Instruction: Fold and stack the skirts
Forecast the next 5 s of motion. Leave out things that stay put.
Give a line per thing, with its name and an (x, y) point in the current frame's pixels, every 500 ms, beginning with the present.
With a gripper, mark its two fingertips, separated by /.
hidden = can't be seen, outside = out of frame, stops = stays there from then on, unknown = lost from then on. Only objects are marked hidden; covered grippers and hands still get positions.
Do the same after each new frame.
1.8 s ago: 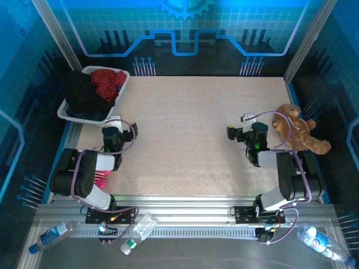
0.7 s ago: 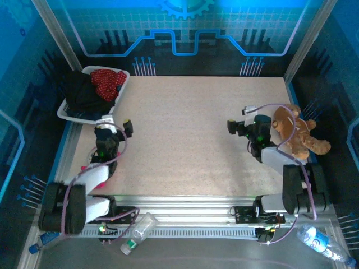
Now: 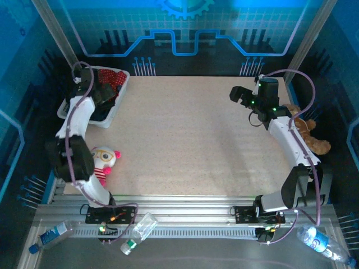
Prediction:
red polka-dot skirt: (107, 83) (110, 83) (122, 85) (167, 95) (175, 107) (183, 119) (190, 124) (192, 107) (193, 99) (189, 115) (181, 130)
robot's left gripper: (90, 104)/(107, 93) (100, 87)/(103, 85) (117, 78)/(118, 78) (166, 90)/(166, 90) (163, 120)/(182, 119) (146, 135)/(162, 126) (163, 128)/(163, 128) (158, 85)/(159, 85) (165, 73)/(165, 73) (162, 99)/(162, 99) (148, 124)/(148, 123)
robot's right gripper: (234, 92)/(252, 99) (234, 96)/(252, 104) (232, 96)/(250, 104) (226, 100)/(242, 107) (213, 125)/(229, 125) (192, 124)/(207, 120) (193, 115)/(193, 115) (209, 80)/(210, 80) (212, 71)/(213, 71) (209, 95)/(209, 95) (168, 135)/(170, 135)

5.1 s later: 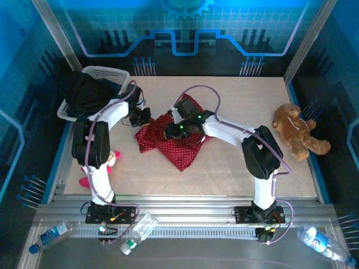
red polka-dot skirt: (179, 133) (179, 133) (179, 133) (179, 133) (179, 132) (180, 130) (181, 128) (183, 127) (185, 127) (185, 127) (193, 124)
robot's left gripper: (149, 124)/(149, 123) (144, 122)/(152, 119) (143, 126)/(162, 123) (167, 150)/(185, 155) (170, 163)/(185, 171) (175, 162)/(187, 169) (182, 154)/(182, 154) (197, 133)/(197, 133) (188, 130)/(202, 136) (201, 138)/(209, 146) (207, 133)/(210, 135)
robot's right gripper: (166, 136)/(168, 135) (188, 124)/(198, 125) (218, 125)/(229, 125) (215, 122)/(219, 121) (216, 115)/(217, 115) (216, 115)/(216, 115) (216, 116)/(217, 116) (222, 120)/(222, 120) (224, 125)/(224, 125) stops

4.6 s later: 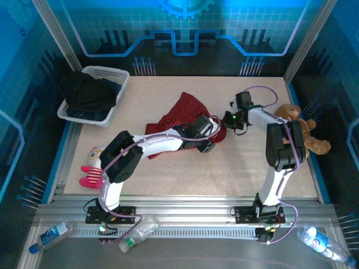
red polka-dot skirt: (185, 127) (195, 123) (206, 119) (217, 115) (211, 124) (208, 137) (204, 137) (202, 138) (195, 140) (186, 140) (187, 136)
robot's left gripper: (202, 136)/(210, 145) (208, 133)/(209, 133) (178, 96)/(179, 96) (172, 85)/(173, 85) (149, 95)/(149, 95) (172, 94)/(173, 94) (165, 107)/(182, 104) (162, 144)/(178, 136) (167, 118)/(182, 112) (171, 115)/(187, 112) (162, 118)/(178, 114)
robot's right gripper: (223, 125)/(224, 125) (223, 124)/(223, 124) (247, 90)/(248, 90) (262, 78)/(262, 78) (269, 92)/(269, 92) (239, 89)/(239, 89) (215, 100)/(230, 107) (207, 103)/(221, 110) (201, 127)/(213, 138) (201, 122)/(213, 135) (199, 122)/(213, 132)

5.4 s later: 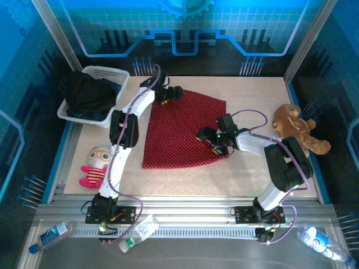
red polka-dot skirt: (183, 128) (182, 128) (182, 127) (183, 127) (186, 128) (188, 128) (188, 128) (188, 128) (188, 128) (188, 128) (191, 117)
robot's left gripper: (166, 102)/(180, 96) (159, 106)/(174, 99) (156, 150)/(169, 139) (150, 158)/(163, 145) (140, 155)/(154, 143) (140, 165)/(148, 158) (142, 164)/(146, 161) (146, 160)/(146, 160) (146, 159)/(146, 159) (145, 158)/(145, 158) (145, 133)/(145, 133)
robot's right gripper: (199, 138)/(212, 149) (203, 138)/(218, 148) (198, 137)/(212, 147) (201, 141)/(214, 153) (204, 143)/(218, 154) (203, 144)/(217, 155) (203, 144)/(218, 156) (221, 157)/(230, 165) (218, 156)/(225, 164) (221, 160)/(224, 163) (224, 151)/(224, 151)

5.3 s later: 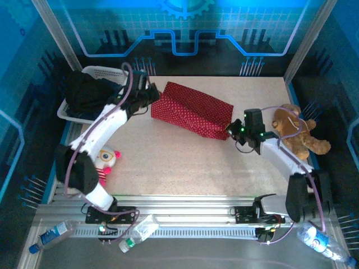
red polka-dot skirt: (192, 110) (192, 109) (191, 108) (191, 108) (191, 108) (191, 108) (189, 117) (186, 129) stops
robot's left gripper: (155, 94)/(155, 93) (161, 78)/(161, 78) (162, 78)/(162, 78) (159, 80)/(172, 74) (166, 92)/(178, 83) (168, 106)/(179, 96) (164, 115)/(175, 105) (156, 128)/(168, 117) (168, 110)/(179, 100) (163, 110)/(175, 101) (166, 109)/(178, 99)
robot's right gripper: (228, 129)/(228, 129) (230, 111)/(230, 111) (228, 108)/(228, 108) (229, 104)/(232, 111) (222, 98)/(231, 111) (210, 104)/(220, 115) (207, 112)/(217, 122) (203, 125)/(216, 135) (194, 113)/(205, 123) (205, 111)/(216, 122) (221, 120)/(234, 130)

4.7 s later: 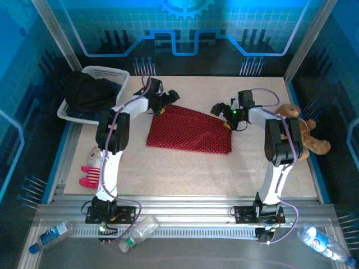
red polka-dot skirt: (188, 129) (188, 129) (188, 129) (188, 129) (194, 128) (191, 128) (184, 128) (181, 128) (180, 128) (180, 131) (180, 133)
robot's left gripper: (164, 110)/(176, 100) (172, 109)/(184, 101) (186, 143)/(189, 142) (188, 151)/(192, 150) (175, 133)/(180, 131) (160, 138)/(163, 136) (163, 137)/(163, 137) (164, 138)/(164, 138) (153, 136)/(157, 133) (154, 129)/(158, 127) (166, 139)/(168, 138)
robot's right gripper: (212, 114)/(223, 124) (224, 131)/(233, 138) (222, 142)/(229, 148) (223, 144)/(224, 145) (230, 139)/(230, 139) (223, 121)/(223, 121) (184, 124)/(185, 124) (171, 130)/(171, 130) (164, 130)/(170, 129) (179, 113)/(179, 113) (189, 126)/(189, 126)

